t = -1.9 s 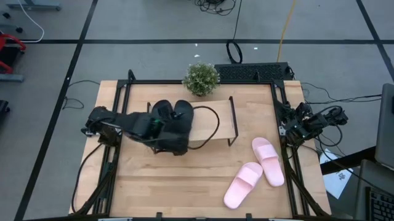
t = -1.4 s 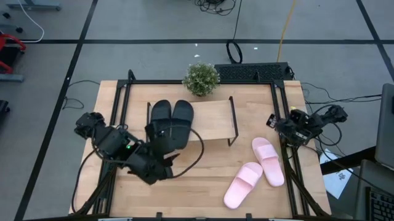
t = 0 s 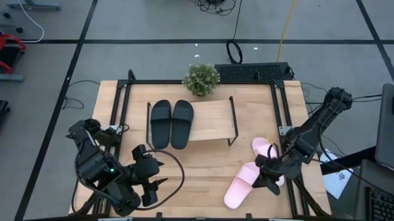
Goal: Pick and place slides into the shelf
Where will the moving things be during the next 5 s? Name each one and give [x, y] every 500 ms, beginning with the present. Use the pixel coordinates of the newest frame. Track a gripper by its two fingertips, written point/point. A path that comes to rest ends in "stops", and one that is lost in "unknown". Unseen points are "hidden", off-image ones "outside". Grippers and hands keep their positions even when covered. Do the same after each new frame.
pink slide: [243, 185] [243, 185] [243, 185] [243, 185] [243, 185] [243, 185] [244, 183] [244, 181] [245, 180] [247, 178] [248, 177]
pink slide: [268, 161] [268, 161] [268, 161] [268, 161] [268, 161] [268, 161] [269, 160] [269, 158] [270, 157] [271, 156] [272, 155]
robot's right gripper: [254, 189]/[254, 189] [254, 191]/[254, 191] [248, 192]/[248, 192] [243, 199]/[243, 199] [246, 197]/[246, 197] [247, 194]/[247, 194] [246, 187]/[246, 187] [248, 184]/[248, 184] [248, 181]/[248, 181] [248, 179]/[248, 179] [251, 178]/[251, 178]

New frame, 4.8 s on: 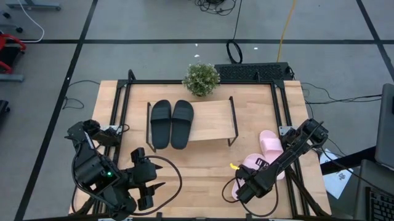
robot's right gripper: [251, 178]/[251, 178] [251, 178]/[251, 178] [252, 179]/[252, 179] [250, 180]/[250, 180] [245, 183]/[245, 182] [240, 189]/[242, 184] [244, 187]/[245, 184] [255, 180]/[257, 177] [252, 178]/[254, 175] [252, 178]/[254, 174] [251, 174]/[253, 171]

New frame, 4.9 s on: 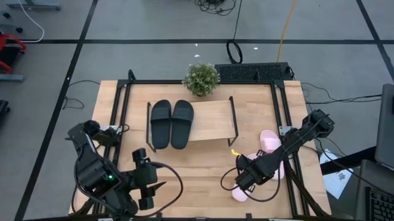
pink slide: [248, 177] [248, 177] [246, 174] [246, 171] [245, 169] [246, 170] [248, 171] [243, 177] [238, 187] [212, 142] [211, 136]
robot's right gripper: [251, 174]/[253, 171] [251, 173]/[253, 169] [250, 171]/[252, 167] [251, 167]/[253, 164] [252, 165]/[255, 162] [253, 164]/[256, 161] [257, 162]/[257, 162] [250, 166]/[250, 166] [239, 171]/[239, 171] [214, 126]/[214, 126] [209, 110]/[209, 110]

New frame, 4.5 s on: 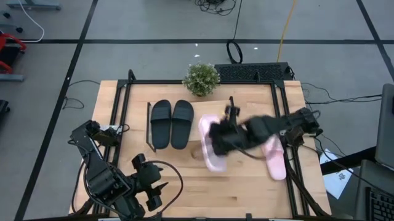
pink slide: [212, 142] [211, 136] [209, 129] [207, 122] [205, 121] stops
robot's left gripper: [163, 170]/[168, 183] [163, 164]/[169, 176] stops
robot's right gripper: [214, 126]/[214, 126] [209, 110]/[209, 110] [206, 106]/[206, 106] [208, 108]/[208, 108] [204, 108]/[204, 108] [204, 106]/[204, 106] [203, 107]/[203, 107] [202, 112]/[202, 109] [202, 114]/[202, 109] [202, 119]/[203, 110] [202, 122]/[203, 111]

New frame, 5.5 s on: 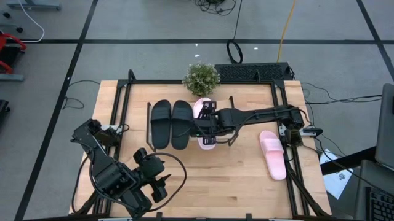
robot's right gripper: [202, 125]/[202, 113] [212, 127]/[214, 115] [251, 161]/[252, 148] [279, 166]/[281, 155] [276, 164]/[276, 152] [269, 156]/[271, 145] [274, 151]/[275, 141] [276, 155]/[277, 145] [271, 158]/[273, 148] [268, 152]/[270, 142] [267, 148]/[270, 138]

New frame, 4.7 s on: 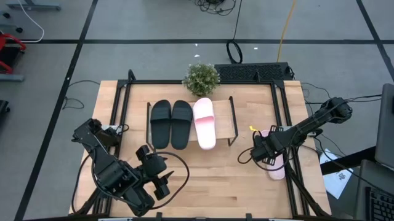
pink slide: [272, 154] [269, 152] [267, 150] [264, 149] [261, 144] [257, 135] [253, 125] [230, 116] [224, 113] [223, 114] [226, 108]
robot's left gripper: [167, 159]/[173, 171] [167, 159]/[173, 171] [168, 159]/[173, 171] [167, 159]/[173, 171] [164, 163]/[169, 176] [161, 168]/[166, 181] [160, 170]/[164, 183] [162, 167]/[167, 179] [164, 163]/[170, 174] [166, 159]/[172, 170] [166, 159]/[172, 171]
robot's right gripper: [268, 151]/[271, 141] [267, 146]/[270, 138] [271, 143]/[272, 138] [264, 143]/[264, 143] [256, 138]/[256, 138] [255, 136]/[255, 136] [256, 122]/[256, 122] [232, 101]/[232, 101] [225, 102]/[225, 102] [223, 102]/[223, 102] [221, 88]/[221, 88]

